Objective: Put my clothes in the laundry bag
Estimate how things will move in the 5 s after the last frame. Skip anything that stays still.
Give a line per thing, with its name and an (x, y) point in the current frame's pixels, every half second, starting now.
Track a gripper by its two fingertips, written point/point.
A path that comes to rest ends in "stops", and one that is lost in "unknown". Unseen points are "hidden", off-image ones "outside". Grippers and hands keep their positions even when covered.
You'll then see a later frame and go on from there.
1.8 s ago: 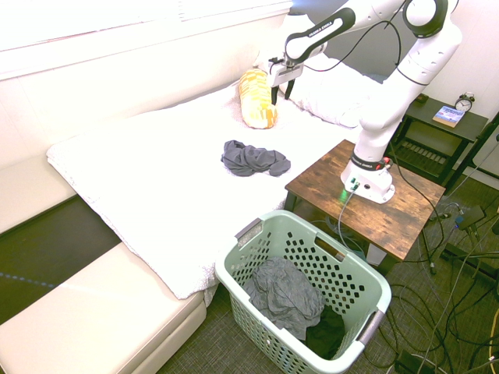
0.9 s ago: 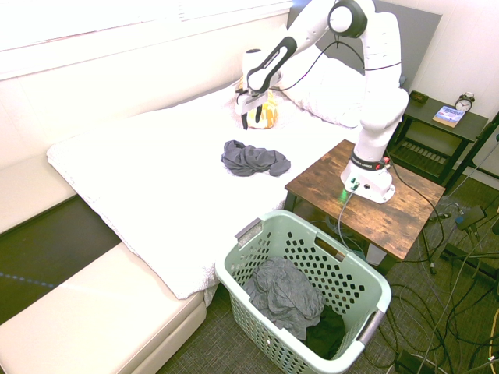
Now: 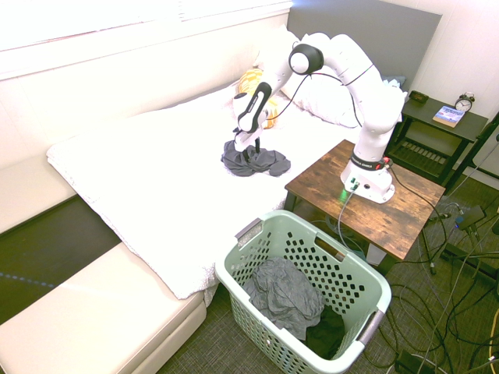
dark gray shirt: (253, 160) (253, 161) (253, 161) (253, 161) (252, 160) (248, 156) (235, 158) (237, 175) (251, 199) (262, 222) (263, 236)
robot gripper: (248, 161)/(258, 153) (246, 166)/(256, 157) (248, 165)/(256, 158) (250, 165)/(255, 160) (248, 161)/(251, 158) (239, 139)/(242, 136) (232, 132)/(235, 129) (249, 157)/(251, 153) (280, 196)/(281, 191) (302, 227)/(303, 219) (294, 225)/(295, 210)

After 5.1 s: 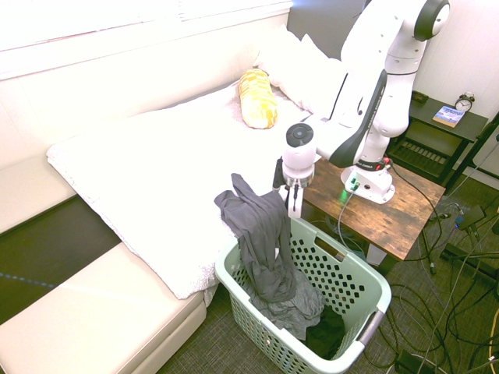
dark gray shirt: (263, 238) (263, 238) (263, 238) (263, 238) (263, 238) (263, 238) (263, 238) (263, 238) (271, 251) (282, 257) (283, 272)
robot gripper: (292, 224)/(294, 209) (275, 222)/(281, 207) (257, 219)/(268, 206) (243, 217)/(258, 205) (245, 217)/(257, 206) (246, 214)/(255, 207) (245, 207)/(249, 204) (241, 188)/(244, 186) (279, 216)/(281, 213) (297, 236)/(298, 228) (287, 238)/(294, 222)

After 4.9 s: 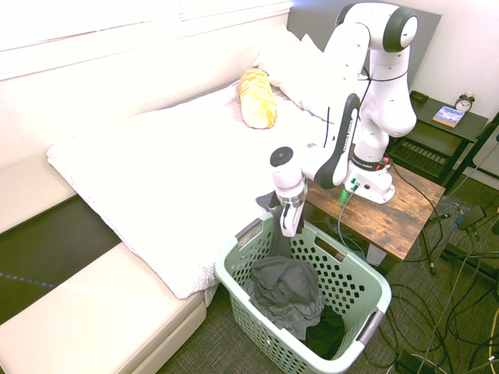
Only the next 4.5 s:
dark gray shirt: (283, 272) (284, 275) (285, 275) (285, 275) (285, 275) (285, 275) (284, 276) (286, 279) (287, 281) (286, 283)
robot gripper: (291, 242)/(297, 225) (264, 216)/(273, 205) (262, 214)/(274, 203) (261, 214)/(276, 203) (262, 214)/(275, 205) (265, 212)/(271, 207) (266, 210)/(270, 207) (285, 226)/(287, 222) (297, 242)/(301, 231) (284, 219)/(289, 206)

